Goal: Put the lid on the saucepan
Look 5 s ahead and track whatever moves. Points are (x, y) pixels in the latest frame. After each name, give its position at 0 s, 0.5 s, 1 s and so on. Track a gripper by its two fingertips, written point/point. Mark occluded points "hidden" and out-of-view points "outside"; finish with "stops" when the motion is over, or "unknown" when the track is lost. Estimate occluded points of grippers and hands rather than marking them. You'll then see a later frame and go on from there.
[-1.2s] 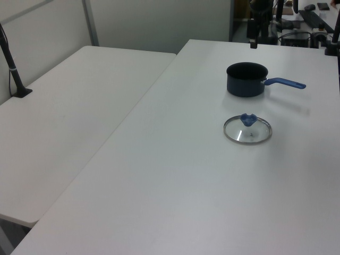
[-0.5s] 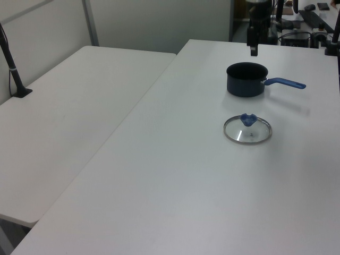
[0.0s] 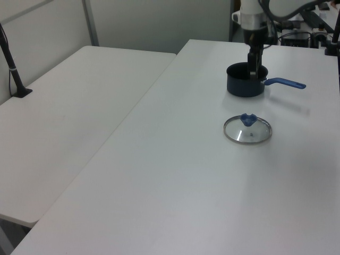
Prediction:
glass lid with blue knob: (248, 129) (248, 129) (248, 129) (248, 129) (246, 126) (233, 91) (241, 67) (245, 66) (244, 66) (246, 67) (247, 69)
gripper: (258, 67)/(254, 80) (253, 93)/(254, 107) (249, 107)/(249, 121) (249, 119)/(249, 130) (248, 118)/(248, 127) (238, 82)/(235, 90) (248, 59)/(245, 65) (247, 59)/(245, 66) (248, 60)/(245, 66) (249, 61)/(247, 67) (251, 62)/(248, 69)

